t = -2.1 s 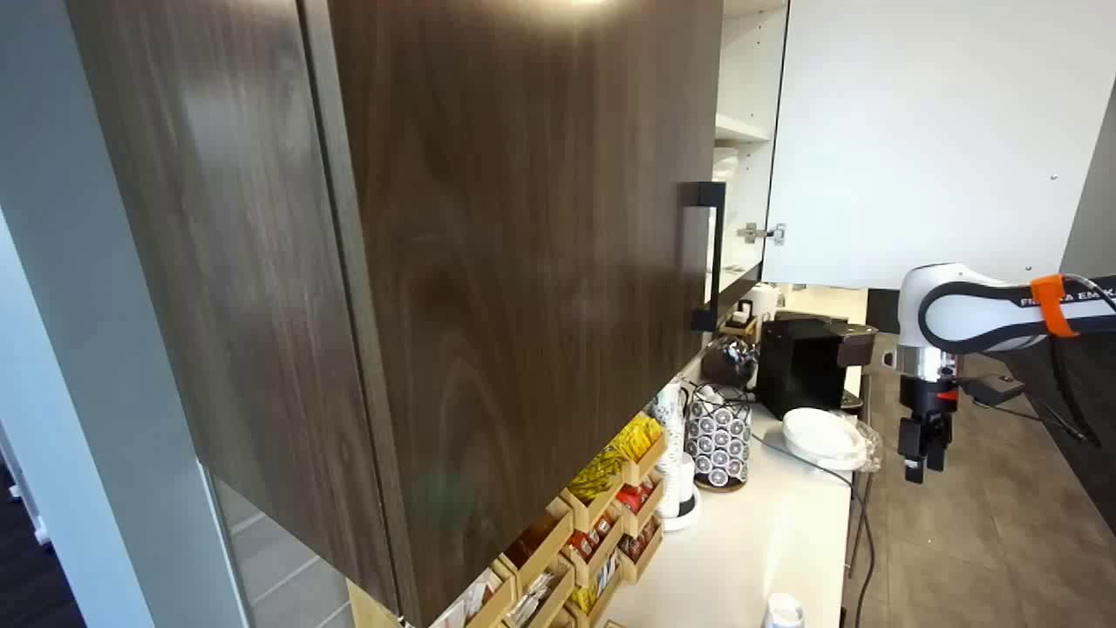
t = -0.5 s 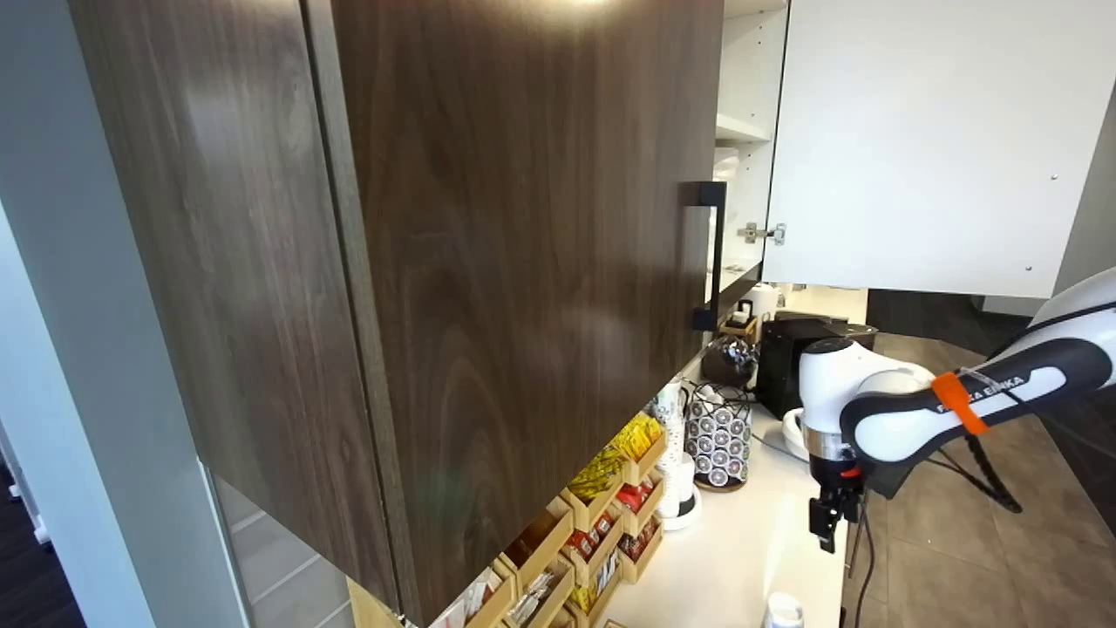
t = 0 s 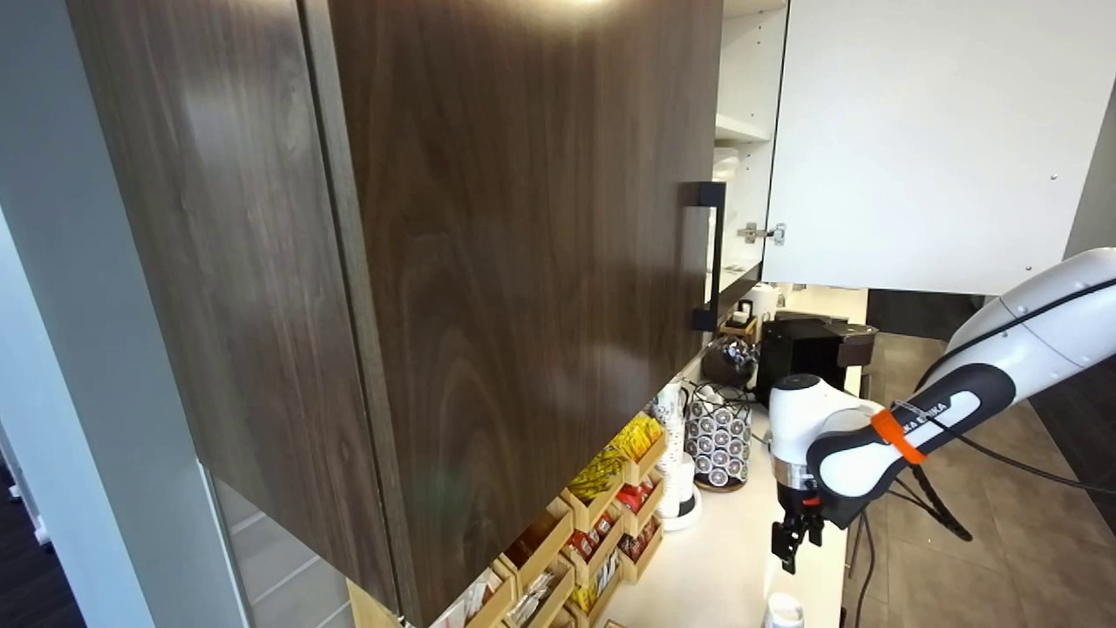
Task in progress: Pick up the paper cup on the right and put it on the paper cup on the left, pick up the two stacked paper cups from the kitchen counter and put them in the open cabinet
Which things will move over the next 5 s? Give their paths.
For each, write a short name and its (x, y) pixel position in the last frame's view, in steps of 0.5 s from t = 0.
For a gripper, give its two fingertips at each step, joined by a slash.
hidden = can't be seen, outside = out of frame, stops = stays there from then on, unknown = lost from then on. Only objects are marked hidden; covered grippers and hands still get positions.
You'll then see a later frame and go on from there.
patterned paper cup: (781, 623) (781, 623) (781, 623) (780, 623) (772, 623) (763, 598) (757, 594) (755, 611) (752, 620) (750, 626) hidden
gripper: (814, 544)/(790, 570) (803, 549)/(779, 574) (801, 586)/(777, 609) (800, 604)/(775, 626) (785, 609)/(768, 625) (772, 577)/(755, 592) (776, 555)/(761, 573) (769, 588)/(758, 610) (764, 611)/outside (756, 622)/outside outside

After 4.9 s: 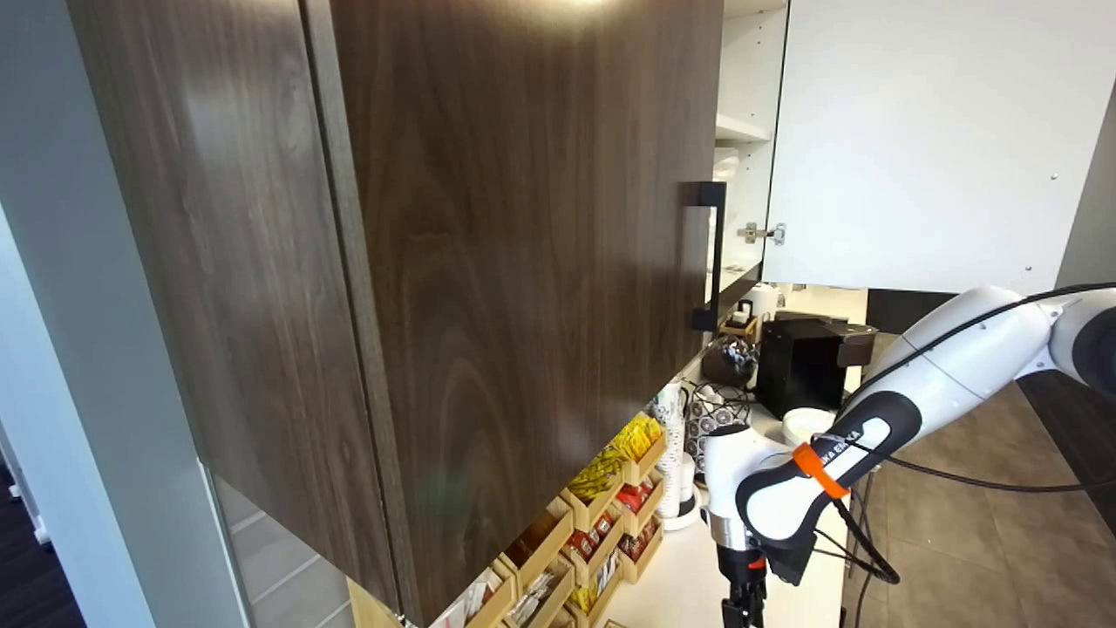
patterned paper cup: hidden hidden hidden (744, 608) (754, 577) (771, 599) (776, 610) (774, 610) (768, 615) stops
patterned paper cup: hidden hidden hidden hidden (755, 582) (772, 603) (778, 613) (777, 610) (772, 613) stops
gripper: outside outside outside (751, 584)/(736, 604) (765, 546)/(749, 569) (779, 567)/(763, 594) (781, 575)/(760, 613) (771, 575)/(745, 608) (762, 578)/(730, 601) (773, 562)/(735, 573) (777, 558)/(738, 567)

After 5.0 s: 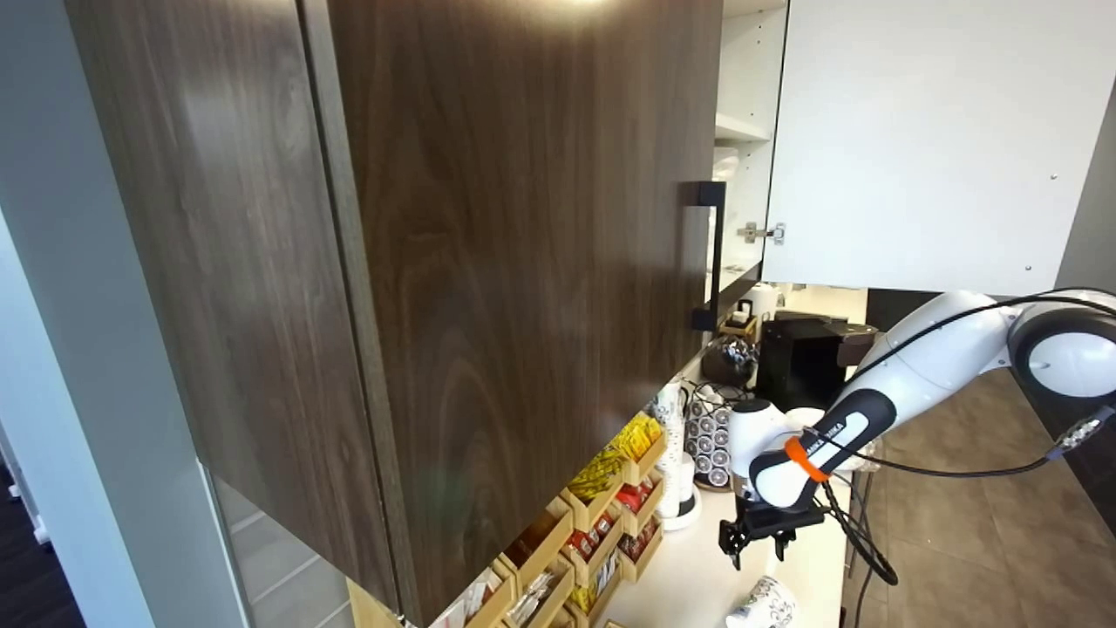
patterned paper cup: (762, 611) (765, 614) (764, 612) (751, 604) (739, 597) (735, 579) (749, 543) (761, 510) (767, 487) (778, 440) (791, 388)
patterned paper cup: (765, 609) (769, 612) (767, 611) (754, 601) (741, 592) (737, 574) (750, 537) (761, 505) (768, 482) (780, 435) (792, 383)
gripper: (777, 558)/(738, 567) (811, 551)/(768, 549) (831, 586)/(785, 578) (820, 607)/(774, 596) (780, 602)/(762, 596) (753, 580)/(750, 579) (759, 536)/(757, 535) (786, 498)/(784, 497) (790, 490)/(788, 490) (799, 433)/(797, 432) (820, 371)/(818, 371)

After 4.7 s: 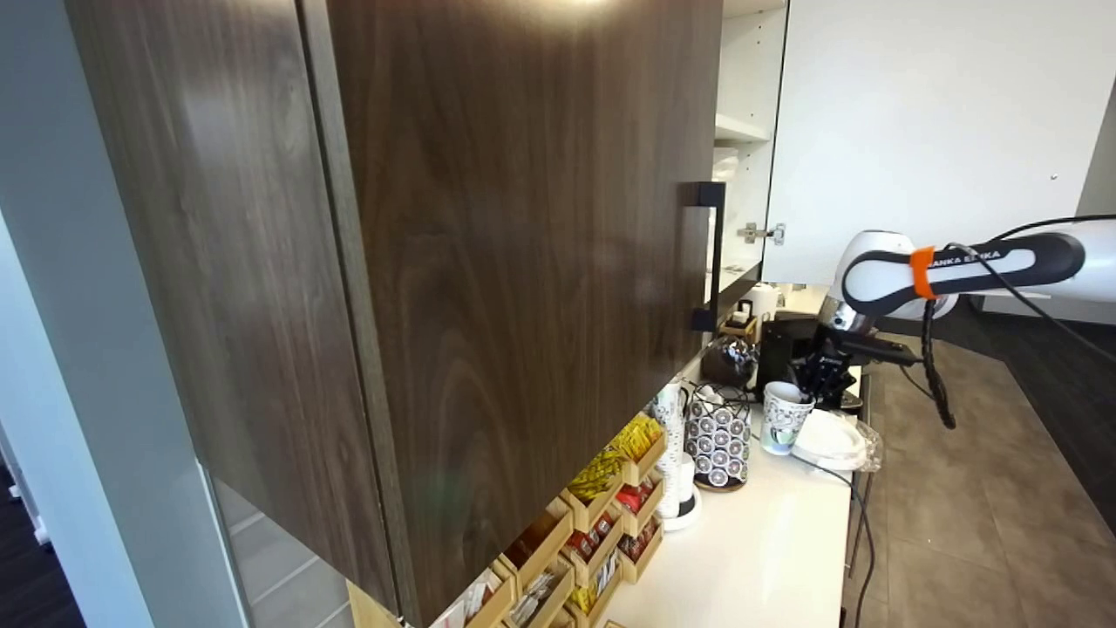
patterned paper cup: (783, 419) (794, 373) (788, 333) (780, 294) (763, 261) (732, 254) (717, 252) (707, 250) hidden hidden hidden
patterned paper cup: (785, 413) (796, 368) (790, 328) (783, 289) (766, 256) (733, 249) (718, 248) (709, 247) hidden hidden hidden
gripper: (807, 411)/(805, 411) (821, 363)/(819, 363) (813, 356)/(811, 356) (818, 290)/(816, 290) (790, 252)/(789, 251) (753, 248)/(751, 248) (738, 247)/(736, 247) (724, 252)/(722, 252) (727, 254)/(709, 248) (741, 245)/(702, 231) (748, 213)/(712, 198)

